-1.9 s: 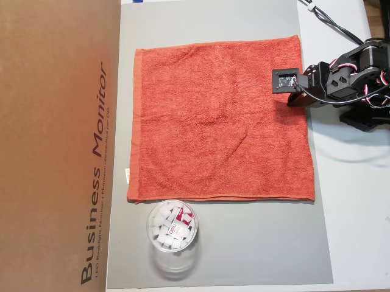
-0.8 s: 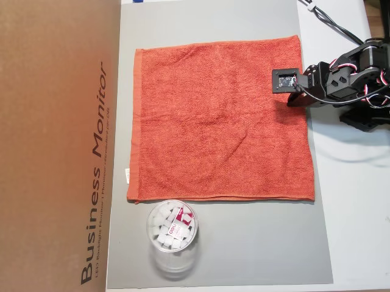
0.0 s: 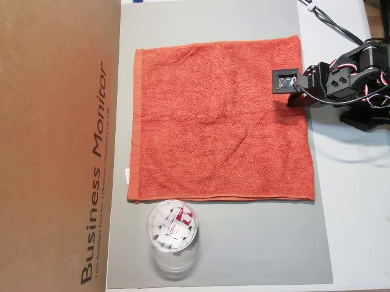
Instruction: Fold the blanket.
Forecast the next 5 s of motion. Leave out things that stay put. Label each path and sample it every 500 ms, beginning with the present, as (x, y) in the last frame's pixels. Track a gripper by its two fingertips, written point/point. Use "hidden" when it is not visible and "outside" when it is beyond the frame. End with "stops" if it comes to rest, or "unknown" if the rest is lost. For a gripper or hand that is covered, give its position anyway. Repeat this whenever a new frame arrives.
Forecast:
gripper: (288, 104)/(288, 104) (285, 98)/(285, 98) (287, 94)/(287, 94) (284, 95)/(284, 95) (287, 104)/(287, 104) (301, 127)/(301, 127) (321, 147)/(321, 147) (334, 160)/(329, 158) (332, 163)/(312, 155) (329, 176)/(310, 170) (328, 186)/(309, 182)

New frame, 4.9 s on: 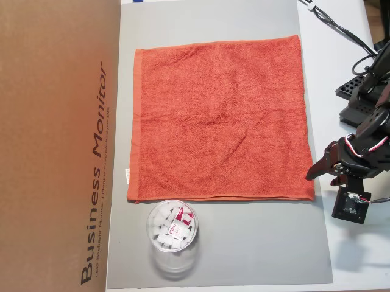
gripper: (330, 186)/(310, 182) (324, 195)/(305, 191) (324, 194)/(305, 191) (321, 199)/(302, 195) (316, 196)/(297, 192) (315, 194)/(297, 190) (311, 200)/(295, 196) (306, 199)/(303, 198) (302, 195)/(301, 195) (298, 192)/(296, 192) (305, 189)/(303, 188)

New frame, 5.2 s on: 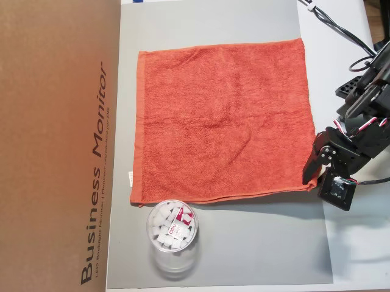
orange-red towel: (223, 121) (224, 120) (217, 115) (210, 110) (205, 106) (204, 105) (203, 102) (200, 102) (197, 100) (196, 99) (194, 96)
gripper: (309, 188)/(307, 187) (305, 181)/(304, 180) (291, 158)/(289, 157) (274, 127)/(273, 125) (265, 98)/(264, 96) (247, 89)/(246, 87) (240, 50)/(240, 48) (216, 54)/(216, 52) (188, 51)/(188, 49) (176, 45)/(176, 43) (164, 42)/(164, 40)

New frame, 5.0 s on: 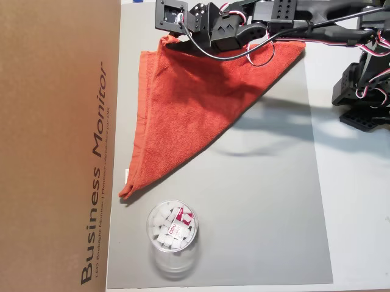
orange-red towel: (194, 96) (187, 89) (183, 85) stops
gripper: (164, 42)/(164, 40) (155, 35)/(155, 34) (150, 34)/(150, 32) (148, 36)/(148, 34) (148, 34)/(153, 17) (150, 32)/(155, 15) (165, 21)/(174, 9) (184, 8)/(194, 2) (216, 5)/(228, 8) (260, 12)/(271, 18) (285, 25)/(297, 31)

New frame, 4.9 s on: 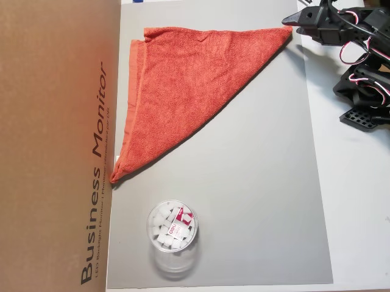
orange-red towel: (183, 84) (183, 84) (183, 84) (183, 84) (183, 84) (186, 82) (192, 77) (199, 72) (205, 67) stops
gripper: (282, 21)/(294, 28) (283, 28)/(294, 34) (282, 26)/(293, 32) (276, 27)/(288, 32) (279, 37)/(286, 39) (276, 33)/(282, 35) (278, 28)/(279, 28) (291, 21)/(292, 21) outside outside outside

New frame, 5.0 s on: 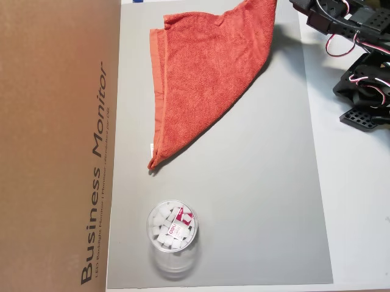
orange-red towel: (202, 66) (199, 67) (195, 70) (191, 75) (189, 82) (186, 87) (185, 93) (184, 96) (184, 98) stops
gripper: outside outside outside (205, 2)/(205, 2) (177, 45)/(177, 44) (161, 82)/(162, 81) (164, 120)/(164, 119) (158, 140)/(157, 139) (161, 158)/(161, 157) (161, 160)/(160, 159) (162, 161)/(162, 161)

